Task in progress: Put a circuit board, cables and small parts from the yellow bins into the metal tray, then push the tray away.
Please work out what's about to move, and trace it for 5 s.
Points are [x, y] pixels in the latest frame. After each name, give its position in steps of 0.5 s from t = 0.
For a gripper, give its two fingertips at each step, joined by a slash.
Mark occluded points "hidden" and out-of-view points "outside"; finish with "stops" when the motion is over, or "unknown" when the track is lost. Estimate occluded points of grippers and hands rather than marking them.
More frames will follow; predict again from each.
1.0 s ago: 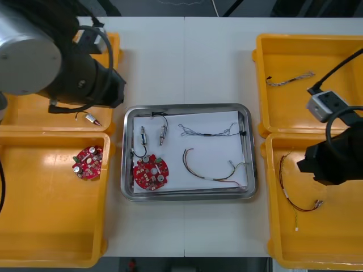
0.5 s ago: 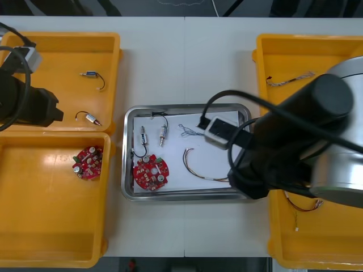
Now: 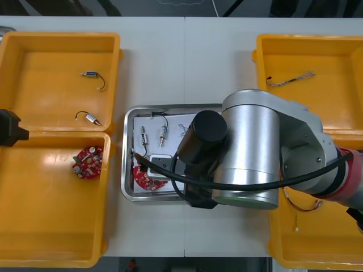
metal tray: [189, 152] [189, 152] [189, 152] [189, 152] [188, 142] [187, 125] [186, 108] [187, 93] [187, 80] [188, 68] [188, 61]
robot's left gripper: [26, 136]/[3, 138] [12, 162]/outside [15, 170]/outside stops
robot's right gripper: [193, 192]/[195, 170] [195, 202]/[194, 181] [190, 211]/[189, 191] [189, 207]/[189, 188] [189, 195]/[189, 189] [186, 178]/[185, 172] [187, 151]/[187, 146] [188, 128]/[188, 124] [186, 114]/[186, 110] [186, 104]/[186, 100] [185, 97]/[186, 93]

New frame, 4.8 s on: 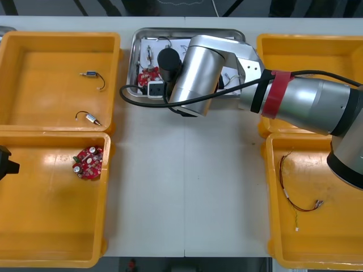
robot's right gripper: [187, 99]/[187, 95] [186, 96]/[186, 92] [189, 105]/[189, 88] [185, 120]/[188, 101] [210, 132]/[222, 114] [246, 130]/[265, 121] [307, 138]/[329, 135] [346, 146]/outside [356, 151]/outside stops

